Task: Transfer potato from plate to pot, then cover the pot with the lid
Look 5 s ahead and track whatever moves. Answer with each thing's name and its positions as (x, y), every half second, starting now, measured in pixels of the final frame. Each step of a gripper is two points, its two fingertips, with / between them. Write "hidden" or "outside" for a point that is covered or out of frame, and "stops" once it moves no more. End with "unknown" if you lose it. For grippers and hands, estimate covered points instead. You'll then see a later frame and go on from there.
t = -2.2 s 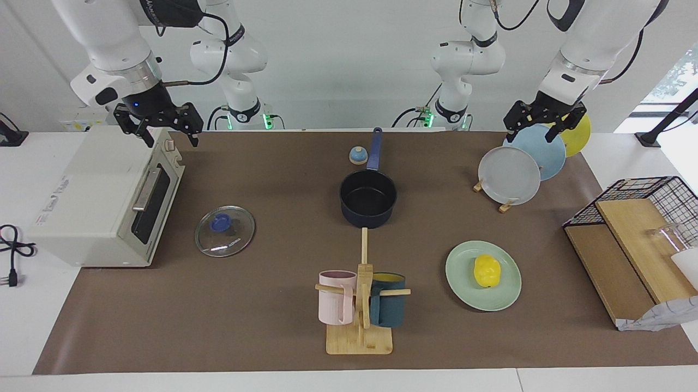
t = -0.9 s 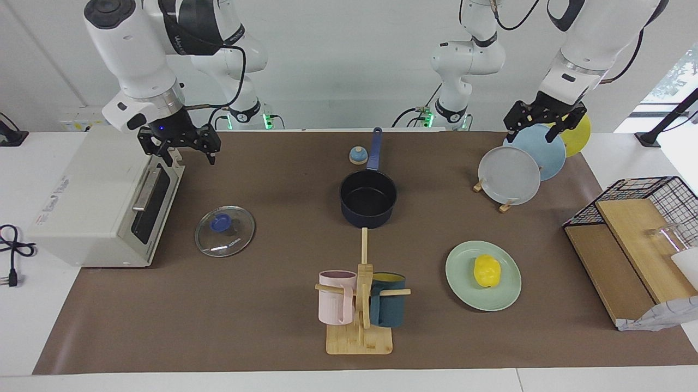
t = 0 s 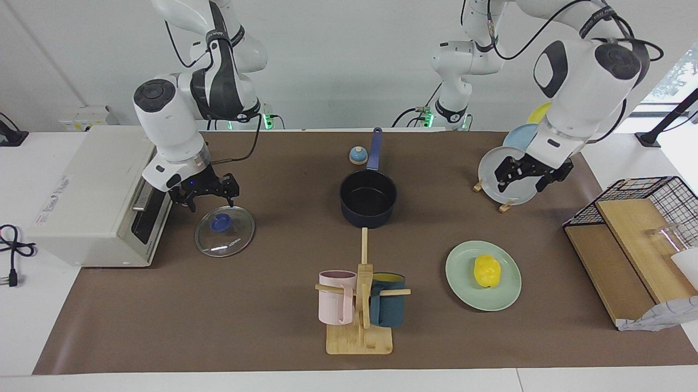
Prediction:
yellow potato: (486, 271) (486, 271) (486, 271) (487, 272) (487, 273) (482, 255) (470, 210) (394, 184) (374, 193) (366, 195) (367, 194)
glass lid with blue knob: (225, 231) (225, 231) (225, 231) (225, 230) (225, 230) (227, 222) (231, 204) (244, 168) (268, 167) (282, 166) (289, 166)
robot's left gripper: (503, 189)/(538, 188) (487, 243)/(520, 243) (475, 267)/(506, 268) (472, 272)/(504, 275) (473, 273)/(502, 275) (479, 273)/(501, 274) (461, 212)/(485, 211) (382, 186)/(404, 185) (360, 197)/(380, 197) (356, 198)/(375, 198) (354, 197)/(376, 197)
robot's right gripper: (195, 209)/(230, 204) (204, 227)/(237, 221) (204, 230)/(235, 225) (206, 230)/(236, 224) (211, 230)/(232, 226) (212, 225)/(233, 220) (216, 204)/(239, 197) (229, 164)/(255, 158) (255, 163)/(281, 158) (268, 160)/(293, 156) (276, 162)/(301, 158)

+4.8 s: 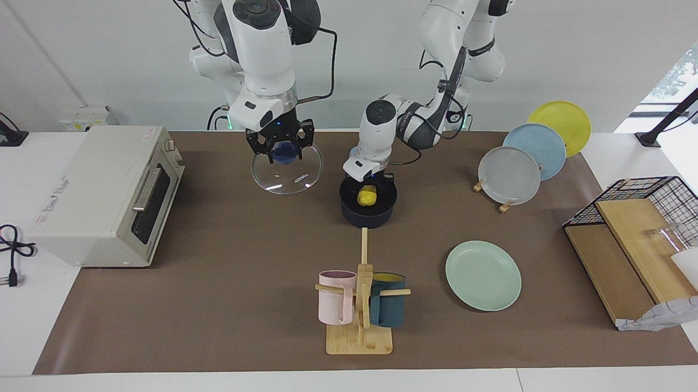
glass lid with blue knob: (287, 166) (293, 167) (327, 168) (376, 172) (372, 185) (369, 191) stops
robot's left gripper: (356, 198)/(375, 198) (357, 193)/(385, 193) (428, 184)/(462, 183) (504, 181)/(539, 181) (513, 171)/(549, 170) (517, 165)/(555, 163) stops
robot's right gripper: (272, 161)/(297, 157) (277, 163)/(302, 159) (315, 163)/(339, 160) (365, 169)/(387, 166) (362, 187)/(383, 185) (361, 188)/(381, 186) (359, 188)/(379, 186) (357, 189)/(380, 186) (337, 181)/(370, 180) (269, 157)/(307, 156) (192, 127)/(233, 126)

